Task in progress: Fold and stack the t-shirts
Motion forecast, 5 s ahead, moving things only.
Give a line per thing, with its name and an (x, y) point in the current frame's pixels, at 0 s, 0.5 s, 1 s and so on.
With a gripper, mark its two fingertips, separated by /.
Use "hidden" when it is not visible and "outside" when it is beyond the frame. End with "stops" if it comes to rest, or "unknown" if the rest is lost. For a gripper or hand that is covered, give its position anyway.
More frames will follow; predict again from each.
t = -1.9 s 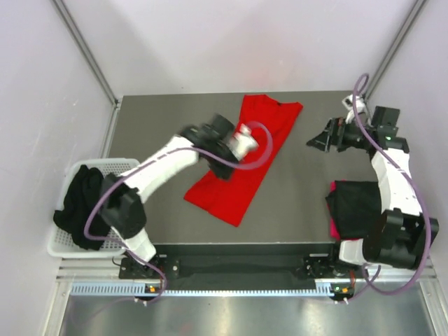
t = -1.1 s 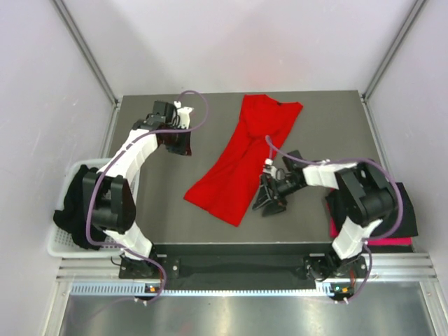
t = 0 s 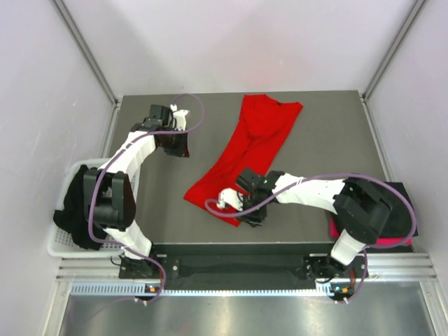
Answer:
red t-shirt: (245, 160) (245, 160) (245, 160) (245, 160) (249, 163) (254, 165) stops
robot's left gripper: (188, 156)/(189, 156) (185, 158)/(186, 158) (183, 158)/(185, 158) (183, 158)/(184, 159) (184, 159)/(185, 159) (197, 176)/(199, 175) (201, 185)/(207, 182) (207, 197)/(213, 195) (208, 204)/(213, 202) (211, 215)/(214, 214) (215, 217)/(215, 217)
robot's right gripper: (252, 225)/(253, 216) (244, 213)/(242, 205) (240, 225)/(237, 217) (238, 224)/(237, 223) (254, 226)/(254, 226) (271, 231)/(271, 231) (262, 201)/(269, 190) (270, 218)/(282, 224) (274, 228)/(282, 233) (266, 232)/(274, 237) (268, 232)/(269, 233)

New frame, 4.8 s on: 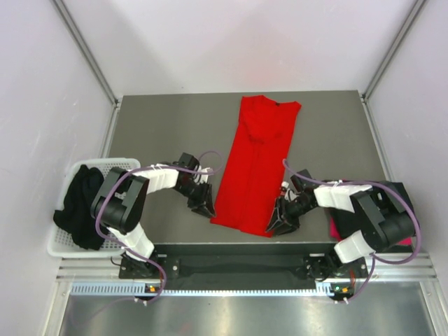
red t-shirt: (255, 167) (255, 167) (256, 166) (256, 166) (256, 166) (256, 166) (258, 156) (260, 145) (261, 144) stops
robot's left gripper: (213, 217)/(216, 216) (215, 215)/(215, 215) (214, 205)/(214, 205) (214, 205)/(214, 205) (214, 206)/(214, 206) (214, 205)/(214, 205) (218, 180)/(218, 180) (227, 159)/(227, 159) (234, 146)/(234, 146) (236, 141)/(236, 141) (236, 139)/(236, 139)
robot's right gripper: (267, 231)/(271, 234) (269, 229)/(269, 229) (272, 218)/(277, 221) (274, 230)/(279, 232) (268, 228)/(272, 230) (268, 233)/(268, 233) (266, 203)/(266, 203) (278, 177)/(278, 177) (279, 169)/(279, 169) (282, 162)/(282, 162) (283, 155)/(283, 155)

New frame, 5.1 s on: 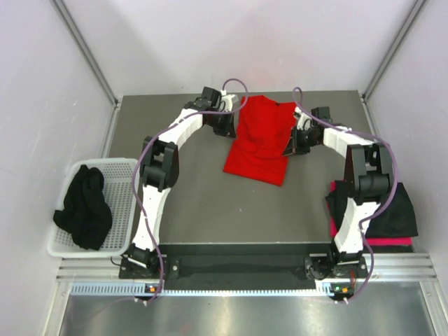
red t-shirt: (262, 141) (262, 140) (262, 140) (262, 140) (262, 140) (262, 140) (262, 139) (262, 137) (259, 141) (255, 148) (257, 151)
robot's left gripper: (236, 138)/(236, 138) (236, 137)/(236, 137) (226, 131)/(231, 132) (215, 160)/(224, 157) (217, 167)/(226, 163) (222, 173)/(230, 169) (228, 174)/(228, 174) (225, 171)/(225, 171) (223, 160)/(223, 160) (219, 161)/(219, 161) (224, 144)/(224, 144)
robot's right gripper: (284, 155)/(284, 155) (282, 151)/(284, 151) (286, 141)/(291, 141) (279, 185)/(285, 188) (277, 185)/(283, 189) (276, 184)/(281, 187) (278, 185)/(278, 185) (281, 175)/(281, 175) (287, 169)/(287, 169) (294, 164)/(294, 164) (293, 150)/(293, 150)

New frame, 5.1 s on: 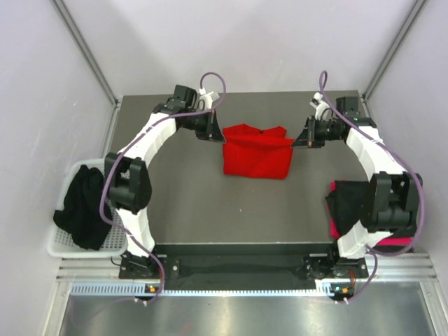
red t-shirt: (257, 152) (255, 147) (254, 141) (253, 143) (253, 143) (253, 143) (251, 143) (252, 145) (271, 175) (298, 196) (327, 199)
robot's left gripper: (225, 141)/(225, 141) (225, 128)/(225, 128) (222, 124)/(222, 124) (213, 120)/(219, 121) (220, 130)/(225, 129) (228, 141)/(232, 140) (231, 141)/(233, 139) (229, 141)/(232, 141) (210, 114)/(215, 114) (207, 121)/(211, 122) (205, 118)/(210, 118)
robot's right gripper: (292, 146)/(292, 146) (287, 130)/(287, 130) (279, 122)/(279, 122) (268, 123)/(272, 123) (290, 123)/(296, 125) (281, 140)/(286, 144) (264, 144)/(269, 148) (266, 149)/(266, 149) (284, 164)/(284, 164) (315, 189)/(315, 189) (341, 198)/(341, 198)

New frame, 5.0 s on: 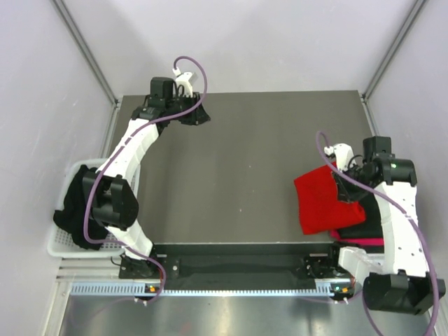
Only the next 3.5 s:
red t-shirt: (327, 200) (346, 199) (361, 199) (364, 201) (367, 202) stops
robot's left gripper: (205, 118)/(210, 118) (205, 118)/(210, 118) (205, 118)/(210, 118) (205, 118)/(210, 119) (204, 121)/(209, 121) (200, 122)/(208, 124) (185, 127)/(201, 131) (181, 139)/(199, 143)
robot's right gripper: (341, 198)/(342, 198) (366, 197)/(366, 197) (389, 200)/(389, 200) (393, 206)/(394, 206) (397, 204)/(398, 204) (402, 193)/(426, 193) (340, 162)/(365, 156) (281, 145)/(300, 139)

